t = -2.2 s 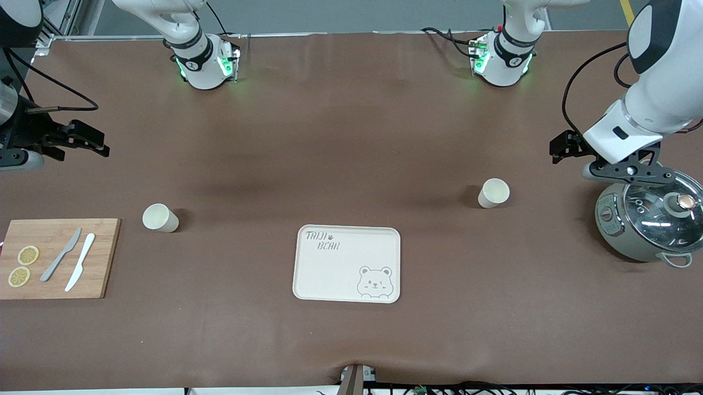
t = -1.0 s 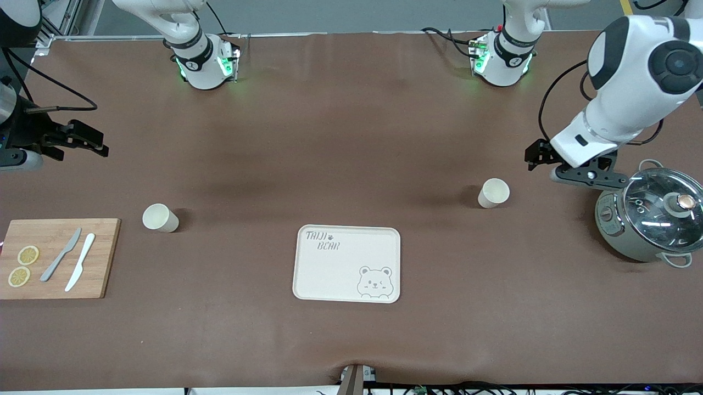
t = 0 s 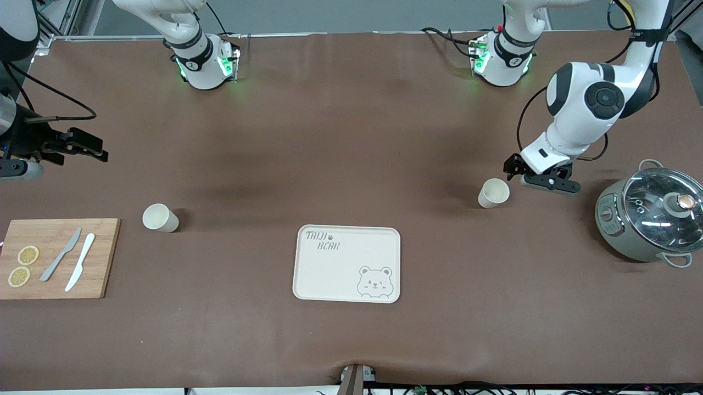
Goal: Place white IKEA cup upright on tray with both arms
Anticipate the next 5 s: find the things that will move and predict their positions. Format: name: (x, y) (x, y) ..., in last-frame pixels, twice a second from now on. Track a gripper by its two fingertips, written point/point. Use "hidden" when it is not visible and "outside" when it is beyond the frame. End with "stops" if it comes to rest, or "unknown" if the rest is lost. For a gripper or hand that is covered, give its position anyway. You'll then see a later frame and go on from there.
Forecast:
white cup: (493, 193) (493, 193) (494, 194) (494, 194) (493, 195) (488, 201) (483, 206) (455, 218) (422, 225) (400, 225) (383, 226)
robot's left gripper: (509, 179)/(540, 185) (499, 188)/(529, 195) (492, 194)/(520, 201) (496, 197)/(514, 201) (503, 200)/(505, 200) (501, 204)/(502, 204) (492, 212)/(493, 212) (464, 223)/(465, 223) (432, 229)/(434, 229) (403, 226)/(404, 226) (394, 231)/(395, 231)
robot's right gripper: (66, 161)/(106, 158) (67, 163)/(106, 160) (68, 164)/(108, 161) (80, 172)/(117, 170) (78, 174)/(115, 172) (84, 185)/(120, 184) (88, 191)/(123, 190) (91, 199)/(125, 200) (93, 201)/(126, 203) (95, 203)/(127, 204) (100, 205)/(131, 207)

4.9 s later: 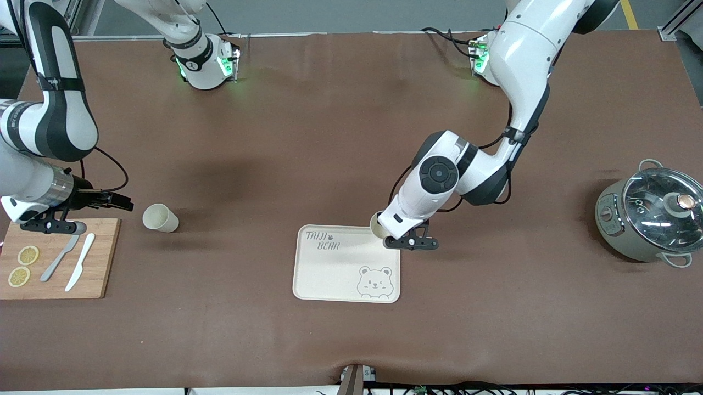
white cup: (383, 225) (384, 232) (384, 240) (380, 242) (379, 245) (378, 248) stops
robot's left gripper: (393, 229)/(395, 229) (395, 237)/(396, 237) (393, 243)/(395, 243) (388, 245)/(390, 245) (389, 249)/(391, 249) (388, 254)/(389, 254) (388, 254)/(389, 254) (380, 253)/(397, 254) (374, 253)/(404, 254) stops
robot's right gripper: (99, 206)/(131, 207) (104, 206)/(134, 208) (113, 212)/(142, 214) (123, 209)/(151, 212) (131, 212)/(152, 214) (140, 216)/(151, 217) (146, 217)/(150, 217) stops

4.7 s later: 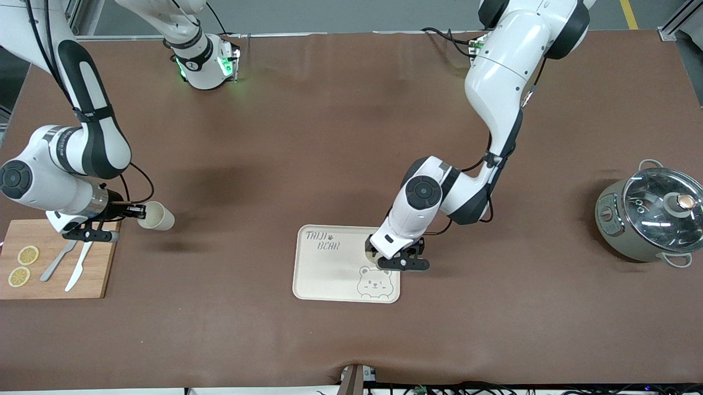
white cup: (156, 216) (163, 218) (179, 223) (207, 230) (243, 235) (280, 239) (303, 243) (310, 243) stops
robot's left gripper: (374, 253)/(404, 255) (378, 250)/(409, 251) (385, 240)/(417, 241) (428, 224)/(464, 227) (500, 214)/(540, 220) (534, 204)/(576, 210) (548, 194)/(592, 199) (548, 171)/(590, 176) (553, 147)/(596, 152) stops
robot's right gripper: (142, 216)/(143, 216) (147, 216)/(148, 216) (163, 219)/(164, 220) (196, 226)/(196, 226) (232, 228)/(232, 228) (279, 232)/(280, 233) (298, 236)/(298, 237) (303, 235)/(304, 235) (307, 237)/(308, 238) (301, 232)/(315, 244) (288, 221)/(311, 242)

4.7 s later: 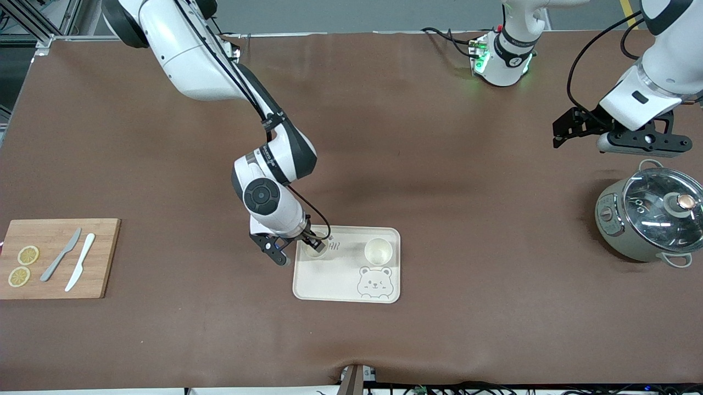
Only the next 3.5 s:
robot's right gripper: (299, 228)/(318, 244) (279, 219)/(302, 241) (244, 206)/(271, 229) (173, 192)/(205, 211) (110, 172)/(147, 180) (59, 162)/(101, 159) (47, 151)/(91, 144) (46, 140)/(91, 133)

